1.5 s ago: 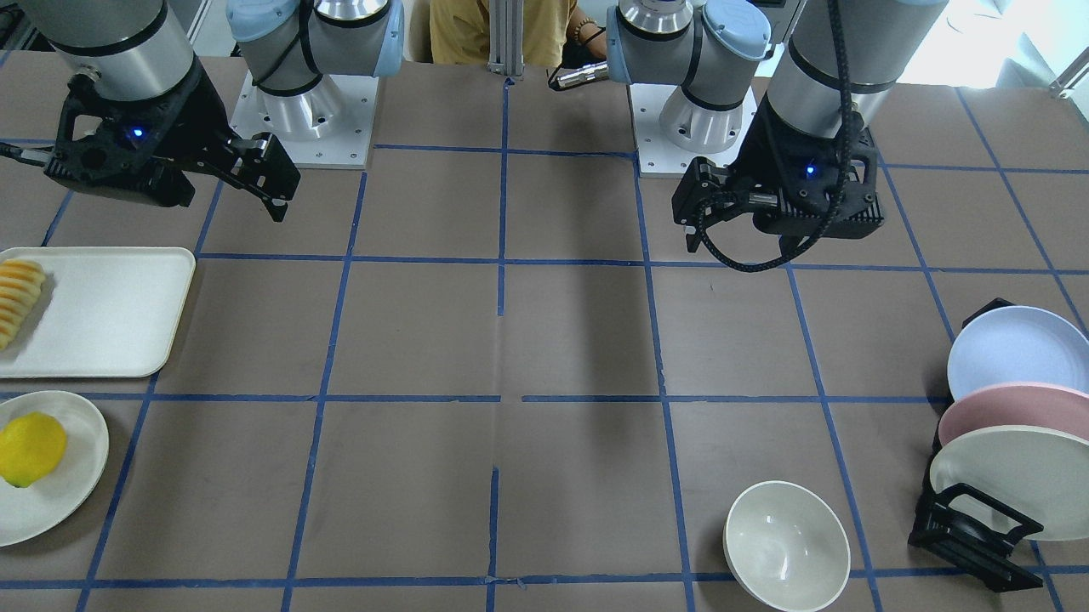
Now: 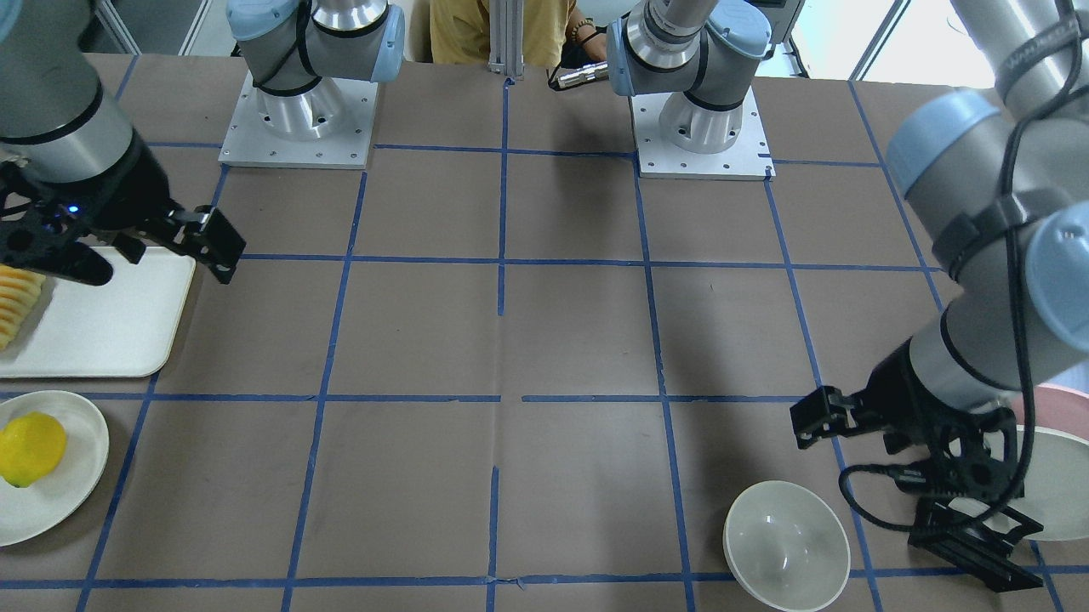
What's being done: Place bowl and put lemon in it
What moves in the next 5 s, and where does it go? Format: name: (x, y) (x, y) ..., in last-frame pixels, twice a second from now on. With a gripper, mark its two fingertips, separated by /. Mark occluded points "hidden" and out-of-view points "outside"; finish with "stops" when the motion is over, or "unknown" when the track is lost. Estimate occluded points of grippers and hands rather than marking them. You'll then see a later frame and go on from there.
white bowl: (786, 546) (786, 546) (786, 546) (784, 545) (774, 542) (712, 527) (650, 512) (573, 459) (490, 389) stops
yellow lemon: (31, 449) (31, 449) (31, 449) (31, 449) (30, 448) (27, 441) (23, 434) (51, 410) (94, 379) (174, 371) (255, 364)
robot's left gripper: (880, 440)/(800, 435) (875, 526)/(802, 523) (871, 544)/(805, 543) (837, 547)/(799, 547) (819, 544)/(819, 544) (812, 532)/(812, 532) (742, 518)/(742, 518) (560, 452)/(560, 452) (539, 394)/(539, 394) (538, 390)/(538, 390) (546, 400)/(538, 400)
robot's right gripper: (227, 276)/(144, 257) (116, 333)/(31, 319) (74, 394)/outside (38, 436)/outside (50, 450)/outside (57, 453)/outside (46, 447)/outside (43, 414)/outside (116, 392)/(65, 393) (197, 384)/(146, 381) (286, 377)/(238, 371)

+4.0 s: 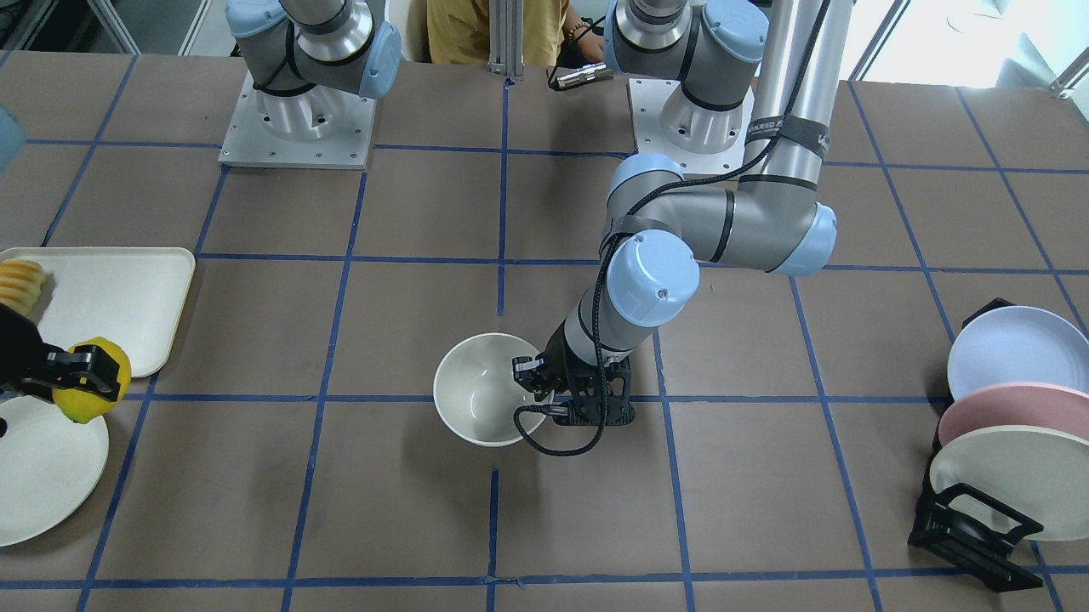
yellow lemon: (92, 379) (172, 372) (253, 364) (332, 362) (407, 376) (462, 389) (476, 398) (490, 407) stops
robot's left gripper: (540, 395)/(540, 395) (538, 390)/(538, 390) (545, 400)/(538, 400) (581, 387)/(526, 386) (661, 323)/(587, 318) (758, 256)/(677, 250) (774, 239)/(691, 233) stops
robot's right gripper: (114, 392)/(63, 393) (194, 384)/(143, 381) (284, 377)/(235, 371) (351, 373)/(303, 368) (436, 383)/(389, 383) (499, 397)/(456, 400) (508, 404)/(467, 407) (510, 415)/(470, 418) (515, 411)/(464, 413) (486, 371)/(415, 369) (369, 340)/(293, 326)

